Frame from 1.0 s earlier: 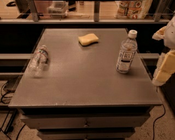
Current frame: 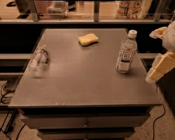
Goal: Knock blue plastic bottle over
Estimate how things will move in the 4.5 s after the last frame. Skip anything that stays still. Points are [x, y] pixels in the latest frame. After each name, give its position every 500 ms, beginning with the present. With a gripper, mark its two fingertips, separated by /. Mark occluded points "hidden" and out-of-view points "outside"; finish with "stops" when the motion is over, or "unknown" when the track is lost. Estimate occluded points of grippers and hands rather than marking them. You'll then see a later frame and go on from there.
clear plastic tea bottle with white label: [127, 53] [127, 53] [127, 53] [119, 54] [112, 54] [108, 55] [109, 60] [110, 64] [110, 65] [107, 67]
robot gripper: [149, 80]/[151, 35] [137, 76]/[142, 35] [124, 71]/[134, 36] [113, 63]/[121, 40] [107, 59]/[110, 42] [103, 60]/[105, 43] [102, 66]/[103, 49] [102, 70]/[103, 54] [101, 71]/[103, 55] [102, 76]/[104, 50]

